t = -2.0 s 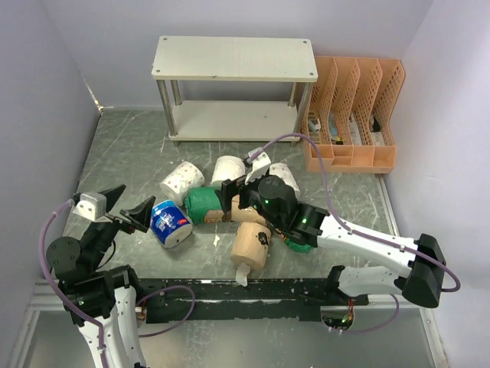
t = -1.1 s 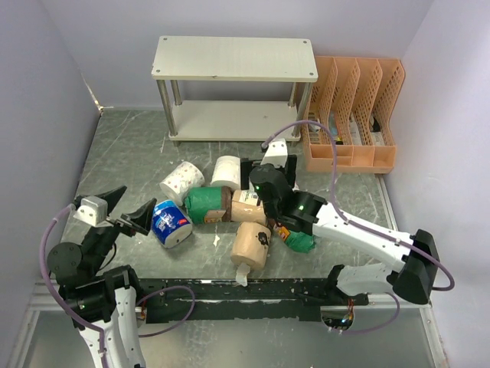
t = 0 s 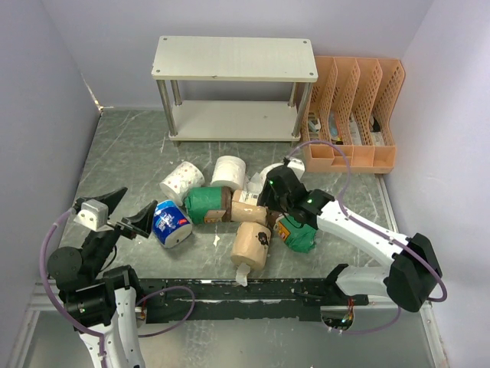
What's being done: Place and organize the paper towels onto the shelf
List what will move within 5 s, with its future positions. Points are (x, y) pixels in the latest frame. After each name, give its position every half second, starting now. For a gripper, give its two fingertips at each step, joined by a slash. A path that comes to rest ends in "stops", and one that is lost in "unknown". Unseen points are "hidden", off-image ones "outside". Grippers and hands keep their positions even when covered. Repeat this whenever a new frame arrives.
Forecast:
brown paper-wrapped roll: (250, 208) (250, 208) (250, 208) (250, 183) (251, 158) (275, 120) (269, 115) (281, 108) (279, 109) stops
robot's right gripper: (260, 197)/(271, 200) (263, 197)/(277, 203) (259, 197)/(269, 202) (263, 191)/(263, 191) (259, 140)/(259, 140) (274, 102)/(274, 102) (271, 102)/(271, 102) (276, 91)/(276, 91) (260, 101)/(271, 97) (254, 106)/(269, 101) (238, 115)/(266, 113)

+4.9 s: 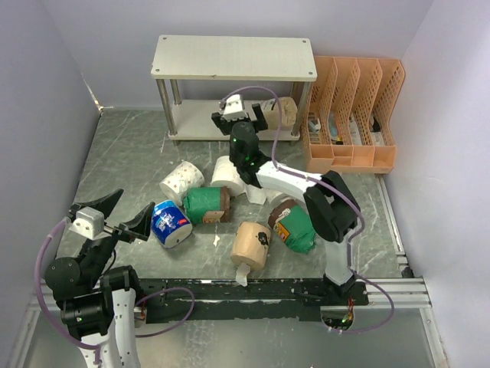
brown paper-wrapped roll: (279, 113) (279, 113) (279, 113) (279, 113) (280, 113) (281, 110) (279, 107) (277, 102) (272, 106) (268, 111) (266, 112)
robot's right gripper: (233, 112)/(259, 107) (267, 112)/(293, 119) (259, 109)/(284, 113) (266, 108)/(290, 111) (269, 109)/(282, 111) (274, 106)/(274, 106) (270, 88)/(271, 88) (272, 92)/(272, 92) (270, 91)/(278, 89) (255, 111)/(279, 106) (229, 163)/(253, 156)

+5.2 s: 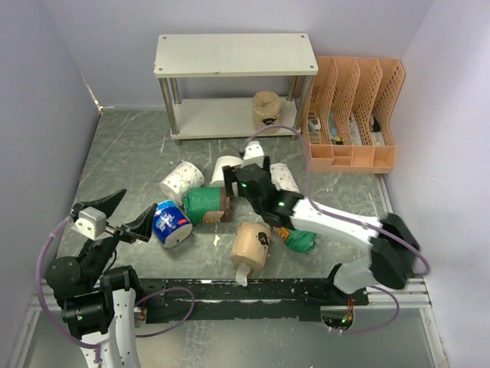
brown paper-wrapped roll with white tag: (250, 246) (250, 246) (250, 247) (250, 254) (250, 261) (237, 209) (235, 153) (245, 138) (266, 151) (266, 159) (269, 158)
plain white paper roll: (228, 174) (228, 174) (228, 174) (228, 174) (228, 174) (228, 174) hidden (232, 149) stops
robot's right gripper: (228, 177)/(252, 171) (236, 220)/(257, 211) (234, 229)/(256, 222) (240, 237)/(258, 231) (251, 237)/(251, 237) (234, 177)/(235, 177) (236, 123)/(236, 123) (232, 100)/(232, 100) (236, 98)/(256, 87) (272, 132)/(298, 132) (259, 151)/(281, 149)

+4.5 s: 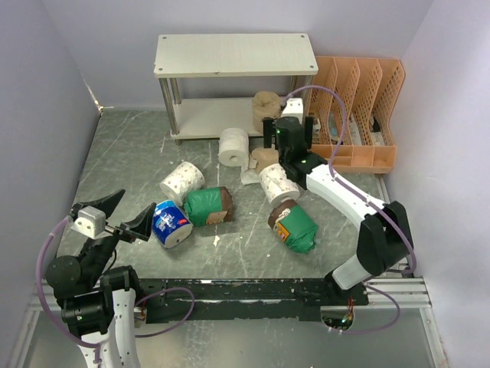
brown paper-wrapped roll: (266, 112) (266, 112) (266, 112) (266, 112) (266, 112) (266, 110) (267, 109) (269, 107) (282, 105) stops
brown paper-wrapped roll with white tag: (266, 159) (269, 158) (272, 156) (274, 153) (268, 146) (258, 129) (241, 122) (244, 114) (255, 107) stops
plain white paper roll: (234, 147) (234, 147) (234, 147) (234, 147) (234, 147) (231, 147) (221, 147) stops
robot's right gripper: (271, 132)/(298, 131) (259, 151)/(282, 149) (253, 158)/(274, 153) (266, 156)/(269, 155) (269, 156)/(269, 156) (264, 135)/(264, 135) (247, 129)/(247, 129) (250, 120)/(250, 120) (260, 112)/(260, 112) (257, 96)/(265, 113) (234, 151)/(253, 156)

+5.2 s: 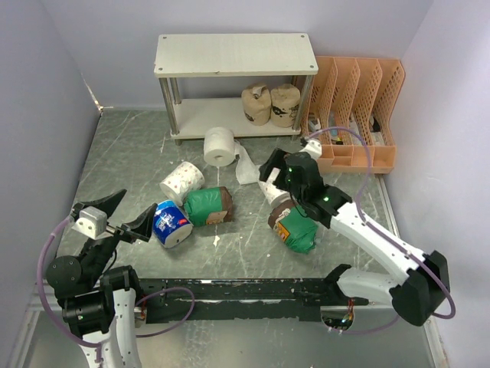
green and brown wrapped roll: (208, 206) (208, 206) (208, 206) (205, 206) (215, 166) (236, 123) (241, 117) (235, 110) stops
plain white paper roll: (219, 146) (219, 146) (219, 146) (219, 146) (219, 146) (219, 146) (212, 147) stops
robot's right gripper: (262, 167)/(285, 175) (257, 192)/(283, 194) (221, 203)/(242, 204) (212, 202)/(220, 203) (217, 188)/(219, 188) (236, 120)/(238, 119) (230, 120)/(232, 118) (225, 109)/(227, 107) (223, 115)/(234, 106) (211, 134)/(234, 118) (227, 201)/(243, 176)

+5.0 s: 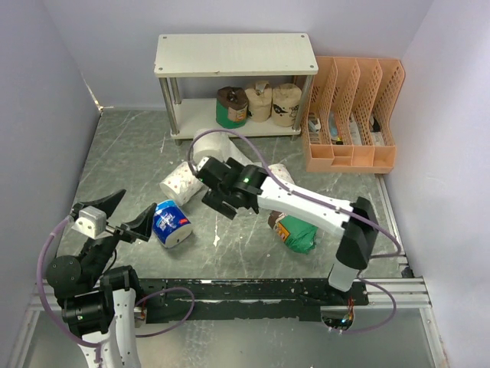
green and brown wrapped roll: (293, 226) (293, 228) (293, 229) (295, 231) (296, 236) (264, 228) (232, 202) (228, 196) (230, 198) (227, 200) (224, 203)
robot's right gripper: (232, 205)/(247, 181) (257, 224)/(272, 202) (259, 230)/(273, 208) (267, 226)/(277, 211) (275, 219)/(275, 219) (250, 205)/(250, 205) (223, 167)/(223, 167) (224, 171)/(241, 164) (229, 169)/(240, 167) (227, 173)/(236, 171) (219, 180)/(227, 176)

